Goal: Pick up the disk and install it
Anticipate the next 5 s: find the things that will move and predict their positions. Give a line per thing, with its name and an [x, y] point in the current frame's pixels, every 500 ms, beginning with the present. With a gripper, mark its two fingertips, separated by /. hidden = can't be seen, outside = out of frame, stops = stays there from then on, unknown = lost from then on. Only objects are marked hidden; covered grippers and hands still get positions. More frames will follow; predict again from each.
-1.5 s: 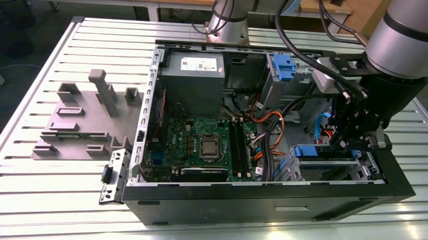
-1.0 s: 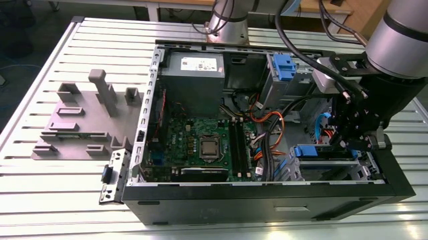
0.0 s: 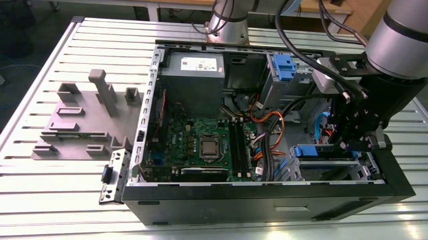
gripper: [334, 143]/[337, 150] [334, 142]/[337, 149] [336, 141]/[339, 148] [337, 139]/[341, 146] [339, 142]/[339, 143] [339, 142]/[339, 143] [339, 142]/[339, 143] [338, 142]/[339, 143] [341, 140]/[341, 140] [343, 136]/[343, 136] [343, 135]/[343, 136]

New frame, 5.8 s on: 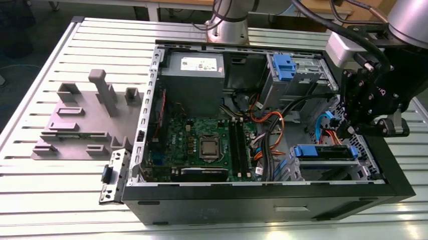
gripper: [343, 135]/[343, 136] [342, 135]/[342, 135] [342, 133]/[342, 133] [342, 129]/[342, 129] [341, 126]/[341, 126] [340, 123]/[340, 123] [338, 120]/[339, 120] [337, 119]/[337, 120] [336, 118]/[337, 119] stops

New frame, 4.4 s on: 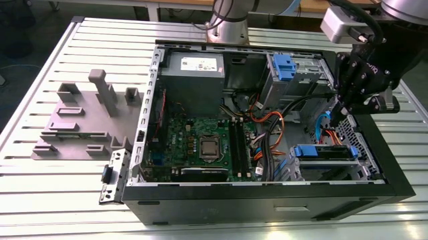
gripper: [336, 118]/[336, 118] [335, 118]/[336, 120] [333, 117]/[336, 123] [332, 118]/[335, 124] [331, 119]/[334, 126] [331, 123]/[333, 125] [332, 123]/[333, 126] [331, 123]/[333, 126] [331, 123]/[333, 126] [331, 123]/[333, 126] [332, 127]/[334, 130]

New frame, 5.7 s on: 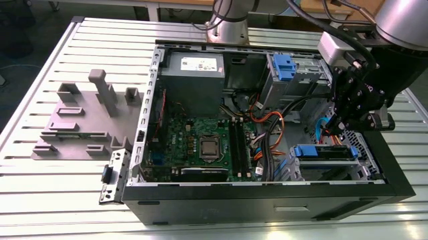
gripper: [333, 129]/[334, 132] [333, 129]/[334, 132] [330, 129]/[332, 132] [330, 133]/[331, 136] [330, 138]/[331, 141] [329, 140]/[331, 143] [329, 141]/[330, 144] stops

